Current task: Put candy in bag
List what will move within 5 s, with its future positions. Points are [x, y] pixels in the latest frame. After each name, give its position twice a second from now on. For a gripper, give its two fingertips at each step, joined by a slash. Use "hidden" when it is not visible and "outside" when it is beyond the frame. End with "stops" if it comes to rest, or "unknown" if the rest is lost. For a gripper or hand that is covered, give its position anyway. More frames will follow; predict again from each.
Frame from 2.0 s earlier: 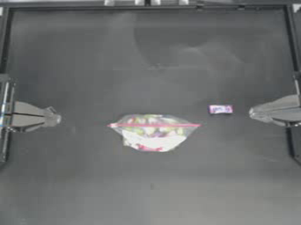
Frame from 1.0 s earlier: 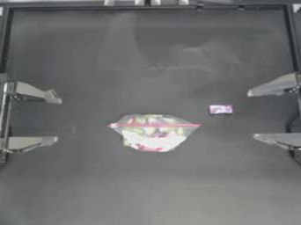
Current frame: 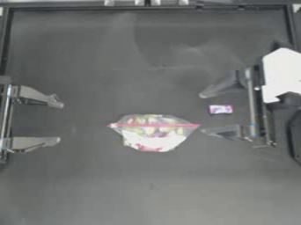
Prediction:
left gripper: [63, 106]/[60, 139] [64, 107]/[61, 140] [64, 109]/[61, 141] [64, 109]/[61, 141] [64, 110]/[62, 142] stops
right gripper: [199, 96]/[201, 130] [172, 95]/[174, 128] [146, 96]/[148, 128] [131, 104]/[133, 135] [119, 108]/[123, 139] [111, 111]/[115, 141] [110, 113]/[114, 142] [111, 115]/[114, 139] [112, 118]/[114, 136] [113, 120]/[114, 132] [113, 124]/[114, 128]

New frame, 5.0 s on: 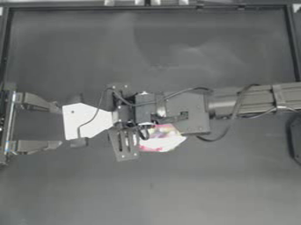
left gripper: [64, 112]/[62, 143] [65, 112]/[62, 143] [65, 113]/[63, 143] [69, 113]/[68, 143] [86, 115]/[85, 143] [101, 114]/[100, 142] [108, 114]/[107, 139] [111, 115]/[110, 137] [113, 116]/[113, 135] [114, 118]/[113, 133] [117, 122]/[116, 130]
right gripper: [113, 124]/[114, 128] [114, 124]/[114, 127] [113, 122]/[114, 125] [116, 122]/[117, 125] [120, 123]/[121, 127] [122, 124]/[122, 127] stops

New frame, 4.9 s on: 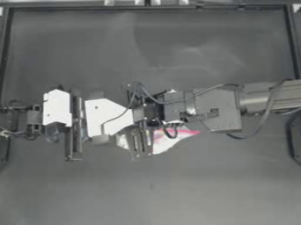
left gripper: [117, 121]/[117, 130] [116, 126]/[116, 129] [111, 127]/[111, 130] [111, 127]/[111, 130] [111, 127]/[111, 130] [112, 127]/[112, 130] [112, 127]/[112, 130] [111, 127]/[111, 130] [112, 127]/[112, 129] [113, 125]/[113, 128] [114, 121]/[114, 123]
right gripper: [122, 124]/[123, 128] [122, 124]/[123, 128] [122, 125]/[123, 128] [129, 126]/[130, 129] [140, 126]/[140, 130] [156, 127]/[156, 130] [174, 128]/[174, 132] [187, 129]/[187, 132] [196, 128]/[196, 131] [200, 127]/[199, 130] [200, 122]/[199, 125]

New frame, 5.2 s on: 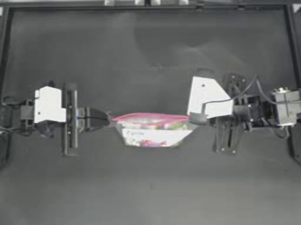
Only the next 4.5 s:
left gripper: [114, 118]/[114, 121] [116, 120]/[116, 123] [118, 121]/[118, 124] [123, 123]/[123, 126] [126, 124]/[126, 127] [127, 128]/[127, 131] stops
right gripper: [199, 120]/[199, 123] [198, 122]/[198, 125] [195, 126]/[194, 130] [189, 130]/[189, 133] [186, 132]/[185, 135] [185, 132]/[184, 137] [185, 128]/[184, 140] [185, 123]/[183, 144] [188, 117]/[185, 146] [199, 115]/[195, 144]

